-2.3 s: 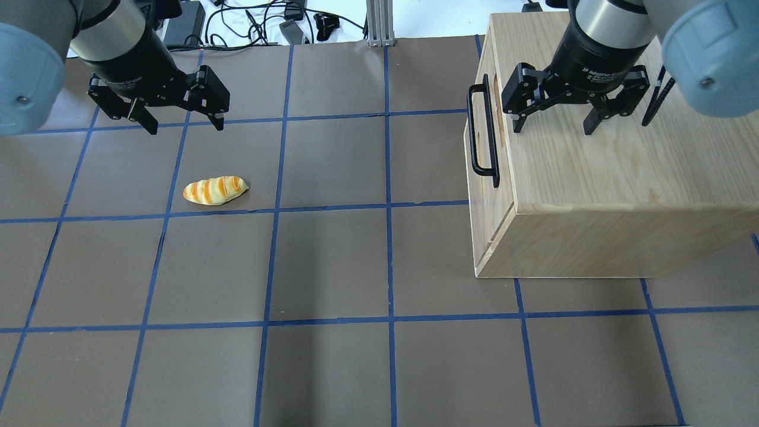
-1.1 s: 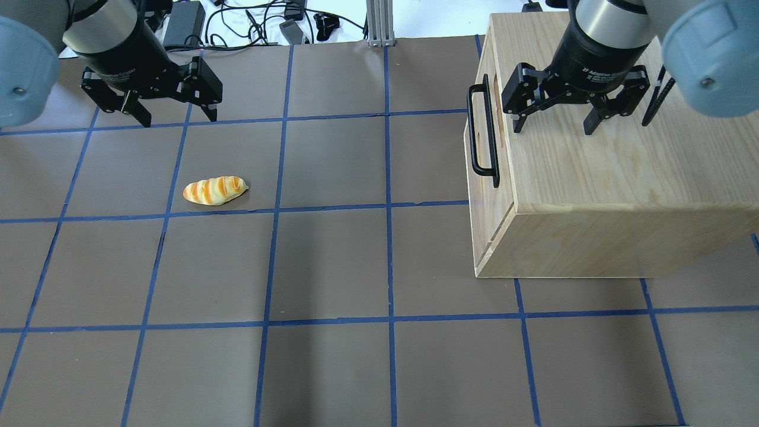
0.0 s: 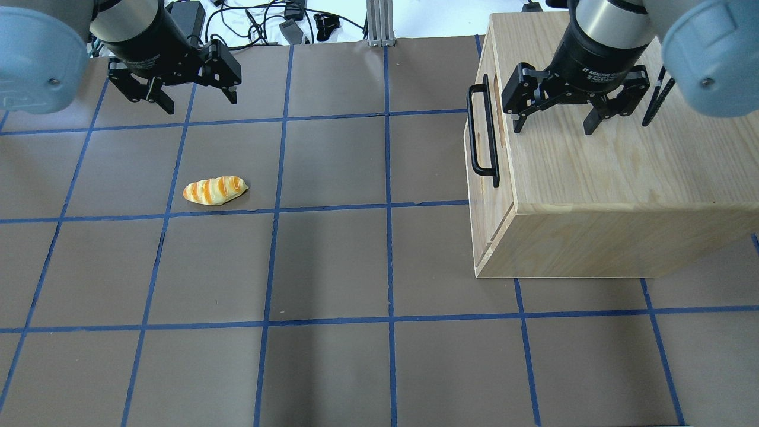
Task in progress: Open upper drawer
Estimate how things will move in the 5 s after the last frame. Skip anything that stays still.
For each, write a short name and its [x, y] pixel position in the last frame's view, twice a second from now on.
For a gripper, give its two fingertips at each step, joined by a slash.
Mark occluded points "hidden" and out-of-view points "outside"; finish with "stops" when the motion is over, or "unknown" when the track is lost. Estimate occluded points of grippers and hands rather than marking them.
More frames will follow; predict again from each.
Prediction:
robot's left gripper: [189, 108]/[246, 97] [257, 102]/[311, 89] [321, 105]/[374, 90] [363, 108]/[413, 85] [401, 108]/[450, 82] [422, 125]/[471, 100] [427, 133]/[475, 109] [428, 134]/[478, 112] [432, 140]/[481, 119] stops

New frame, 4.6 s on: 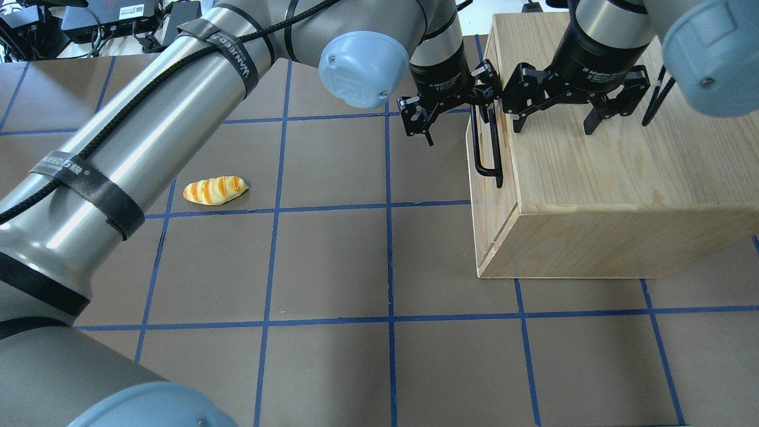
upper wooden drawer with black handle: [580, 135] [580, 135] [584, 135] [585, 135] [585, 135] [580, 135] [574, 135] [564, 135] [550, 135] [537, 135] [526, 135]
robot's left gripper: [434, 143]/[483, 122] [432, 142]/[483, 121] [439, 143]/[489, 121] [437, 144]/[488, 124] [435, 146]/[485, 127] [429, 146]/[480, 128] [420, 140]/[471, 126] [409, 136]/[459, 122] [397, 133]/[447, 119] [385, 129]/[436, 115] [374, 126]/[424, 114]

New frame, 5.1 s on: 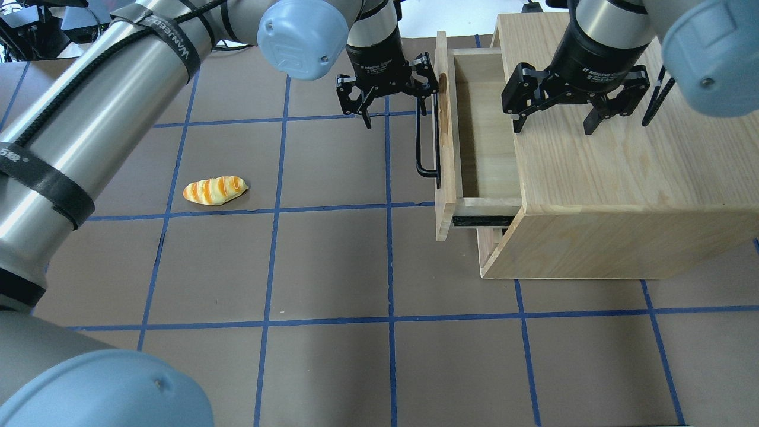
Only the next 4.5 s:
upper wooden drawer with black handle: [523, 135] [512, 135] [498, 135] stops
robot's left gripper: [372, 125]/[422, 113] [360, 122]/[410, 111] [344, 118]/[394, 108] [330, 114]/[381, 106] [330, 114]/[381, 104] [333, 111]/[384, 101] [265, 91]/[320, 89] [151, 77]/[212, 70] [135, 99]/[197, 92] [153, 107]/[215, 103]

